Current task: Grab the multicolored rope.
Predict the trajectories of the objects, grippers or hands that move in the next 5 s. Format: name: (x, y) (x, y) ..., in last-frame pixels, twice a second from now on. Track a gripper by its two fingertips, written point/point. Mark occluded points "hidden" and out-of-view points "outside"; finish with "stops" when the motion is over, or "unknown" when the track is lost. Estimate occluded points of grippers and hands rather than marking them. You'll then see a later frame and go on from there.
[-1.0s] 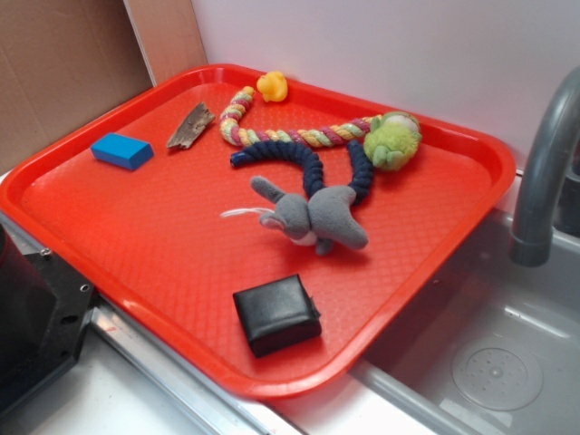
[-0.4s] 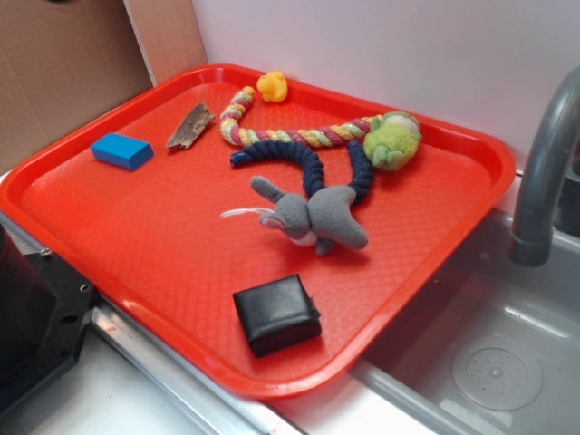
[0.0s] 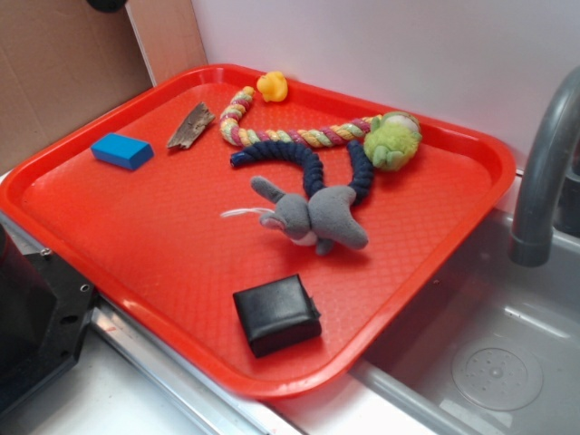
multicolored rope: (283, 134) (283, 134) (283, 134) (283, 134) (286, 134) (288, 134) (288, 134) (288, 134) (288, 134) (274, 139) (249, 148)
brown piece of wood: (190, 127) (190, 127) (190, 127) (190, 127) (187, 127) (184, 128) (182, 128) (182, 128) (182, 128) (180, 128) (177, 128)
robot's right gripper: (108, 1)/(129, 21) (109, 1)/(129, 22) (194, 60)/(187, 87) (233, 105)/(217, 139) (220, 152)/(202, 181) (222, 154)/(214, 165) (212, 145)/(204, 156) (216, 39)/(191, 68) (266, 88)/(234, 121) (257, 146)/(224, 177) (221, 175)/(203, 194)

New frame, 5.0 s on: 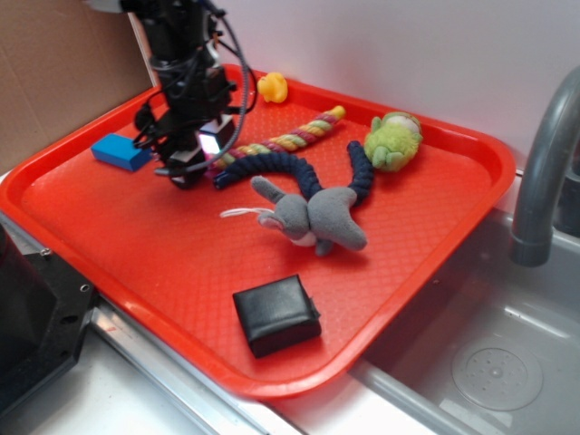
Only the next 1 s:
multicolored rope: (249, 148) (214, 129) (177, 11)
robot's right gripper: (221, 175)/(203, 194) (217, 131)/(206, 147) (151, 9)/(153, 24)

